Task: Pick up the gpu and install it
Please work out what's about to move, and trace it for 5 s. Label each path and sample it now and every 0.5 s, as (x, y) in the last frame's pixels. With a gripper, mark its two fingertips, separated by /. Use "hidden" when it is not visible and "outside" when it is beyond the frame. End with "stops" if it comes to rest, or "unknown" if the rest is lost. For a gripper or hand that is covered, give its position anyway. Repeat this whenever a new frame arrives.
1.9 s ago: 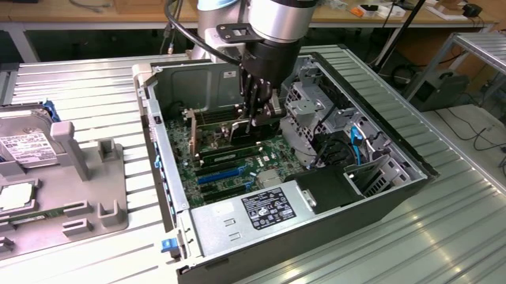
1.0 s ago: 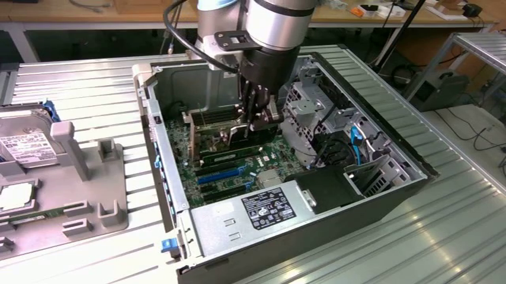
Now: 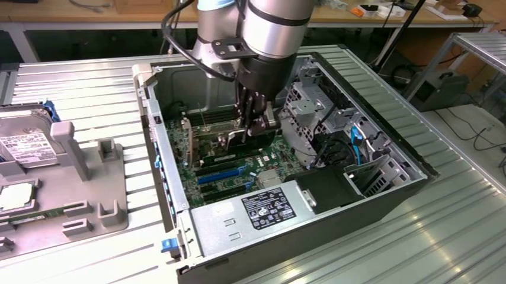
graphics card: (232, 143) (230, 145) (229, 148) (228, 151) (226, 153) (225, 155) (223, 158) (221, 160) stops
gripper: (244, 131)/(248, 138) (244, 133)/(247, 140) (242, 136)/(245, 143) (240, 140)/(243, 146) (238, 142)/(241, 149) (235, 146)/(238, 153) (233, 149)/(236, 156) (230, 151)/(233, 158) stops

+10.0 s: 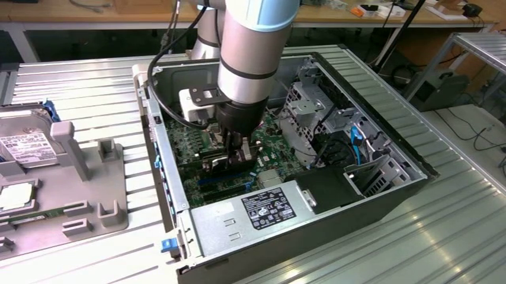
gripper: (227, 158)/(230, 165) (227, 159)/(230, 167) (227, 160)/(230, 167) (227, 161)/(230, 168) (227, 161)/(230, 168) (227, 161)/(230, 168) (228, 161)/(230, 168) (228, 161)/(230, 168) (226, 157)/(232, 172) (226, 152)/(233, 172) (226, 148)/(233, 168)

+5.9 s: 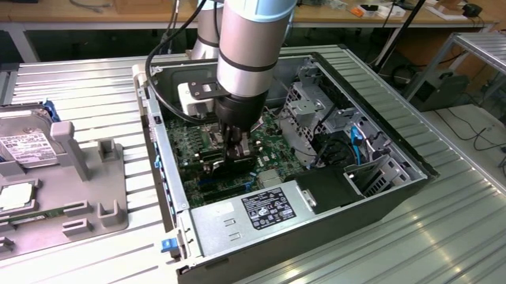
gripper: (228, 155)/(230, 160) (229, 157)/(229, 158) (228, 154)/(228, 155) stops

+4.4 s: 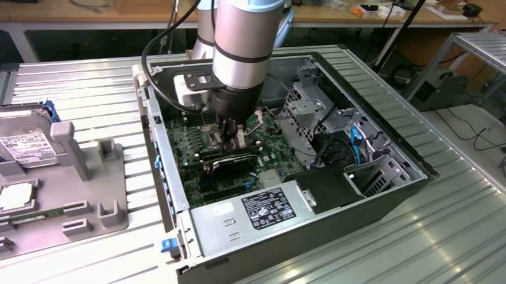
gripper: (226, 151)/(226, 151) (227, 153)/(227, 153) (228, 155)/(228, 155) (229, 158)/(229, 158) (228, 159)/(228, 160) (228, 160)/(228, 161) (229, 156)/(229, 157) (224, 157)/(224, 157) (219, 157)/(219, 157) (216, 155)/(216, 155) (213, 155)/(213, 155)

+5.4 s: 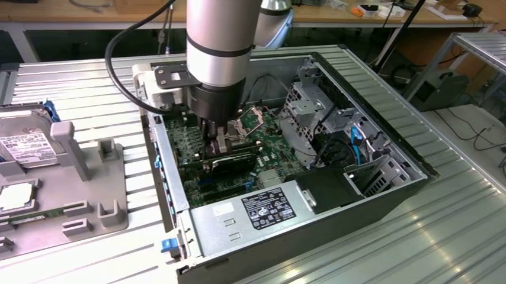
gripper: (209, 155)/(209, 155) (206, 153)/(206, 153) (203, 154)/(203, 154) (198, 154)/(198, 154) (192, 154)/(192, 154) (188, 153)/(188, 153) (182, 152)/(182, 152) stops

